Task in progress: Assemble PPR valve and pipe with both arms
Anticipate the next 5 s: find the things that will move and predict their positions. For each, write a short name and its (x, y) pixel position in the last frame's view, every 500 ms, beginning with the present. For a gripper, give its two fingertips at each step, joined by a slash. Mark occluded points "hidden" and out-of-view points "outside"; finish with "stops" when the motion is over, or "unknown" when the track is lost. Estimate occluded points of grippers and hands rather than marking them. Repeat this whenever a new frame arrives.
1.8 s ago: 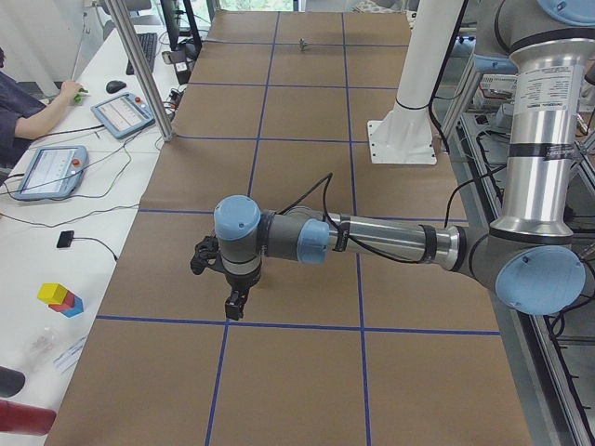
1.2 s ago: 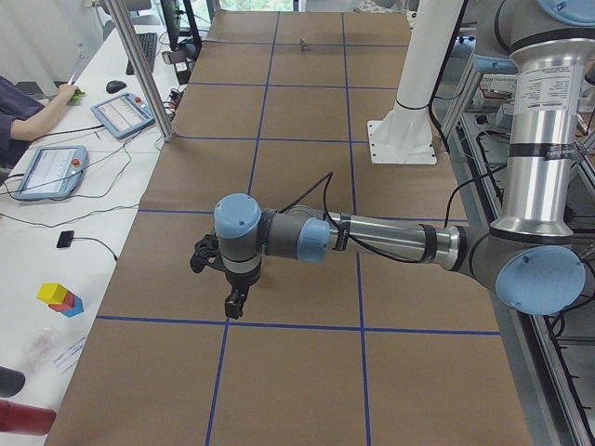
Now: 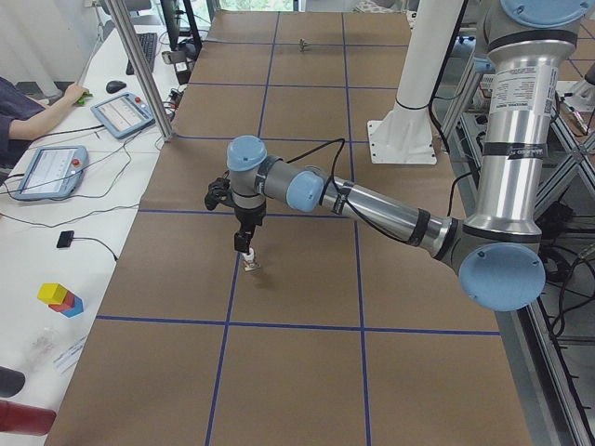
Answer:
white and brass PPR valve: (250, 260) (250, 260) (250, 260) (250, 260) (250, 260) (250, 260) (250, 260) (249, 253) (259, 205) (273, 142) (277, 128)
robot's left gripper: (244, 253)/(257, 228) (252, 246)/(260, 222) (248, 254)/(255, 231) (245, 265)/(252, 242) (245, 267)/(252, 245) (246, 265)/(252, 248) (248, 264)/(253, 250) (248, 260)/(252, 248) (244, 213)/(247, 203) (271, 139)/(272, 132) (278, 115)/(278, 108)

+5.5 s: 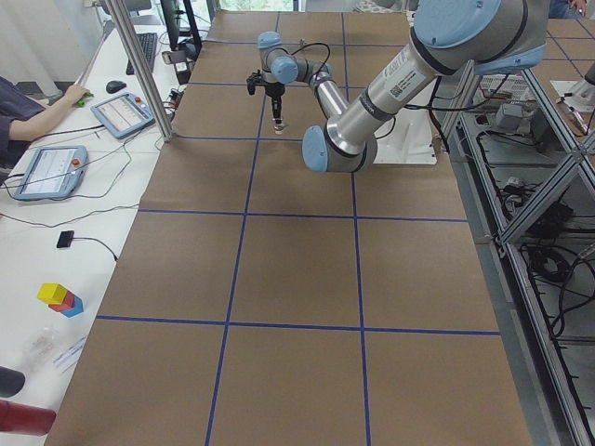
robot's left gripper: (279, 124)/(279, 117) (279, 129)/(280, 123) (280, 130)/(280, 123) (282, 131)/(282, 124) (283, 132)/(283, 125) (283, 132)/(284, 121) (275, 124)/(277, 110) (273, 142)/(278, 126) (274, 148)/(280, 133) stops
robot's right gripper: (297, 4)/outside (297, 5)/outside (297, 5)/outside (297, 5)/outside (297, 5)/outside (296, 4)/outside (297, 5)/outside (307, 13)/(304, 6) (311, 26)/(307, 19) (310, 36)/(307, 29) (308, 40)/(305, 33)

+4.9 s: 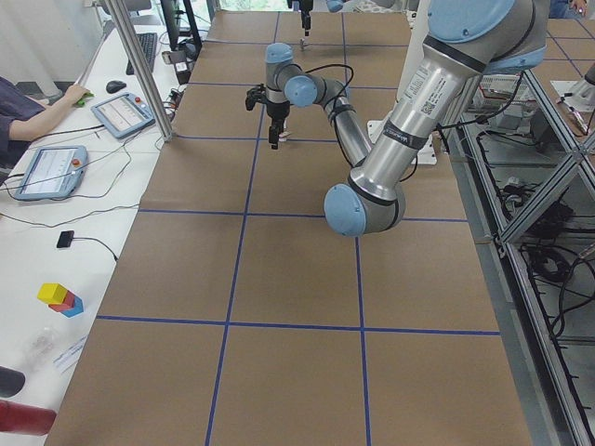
robot's right gripper: (309, 39)/(306, 32) (305, 44)/(302, 36) (306, 48)/(302, 40) (306, 51)/(303, 44) stops

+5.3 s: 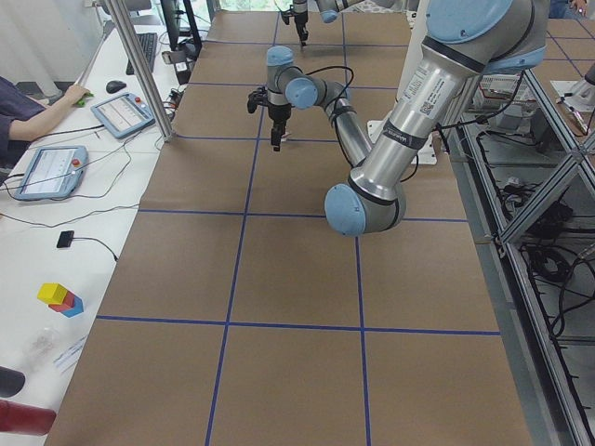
small metal pipe fitting: (302, 44) (295, 38) (275, 35) (259, 33) hidden hidden hidden hidden hidden hidden hidden
robot's left gripper: (277, 152)/(282, 136) (277, 151)/(282, 136) (277, 151)/(282, 136) (277, 156)/(283, 140) (275, 164)/(282, 149) (276, 170)/(283, 154) stops
robot's right gripper: (306, 49)/(304, 47) (300, 43)/(299, 41) (272, 29)/(272, 27) (261, 42)/(261, 40) (270, 74)/(271, 71) (275, 105)/(277, 101) (279, 116)/(281, 112) stops

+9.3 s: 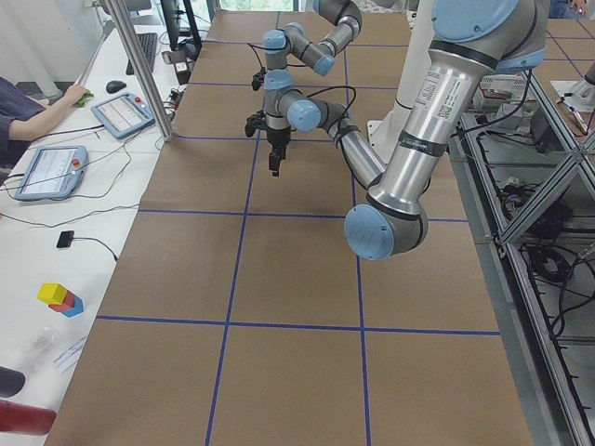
robot's left gripper: (276, 176)/(282, 160) (276, 176)/(282, 160) (275, 176)/(282, 161) (275, 176)/(282, 160) (256, 189)/(266, 171) (230, 249)/(245, 226) (233, 286)/(252, 259) (237, 294)/(256, 267) (238, 302)/(254, 272) (240, 319)/(255, 289) (242, 321)/(257, 291)
robot's right gripper: (284, 122)/(285, 118) (284, 122)/(285, 118) (283, 123)/(286, 116) (280, 118)/(286, 107) (277, 68)/(283, 58) (283, 24)/(282, 13) (289, 11)/(286, 3) (294, 13)/(292, 5) stops

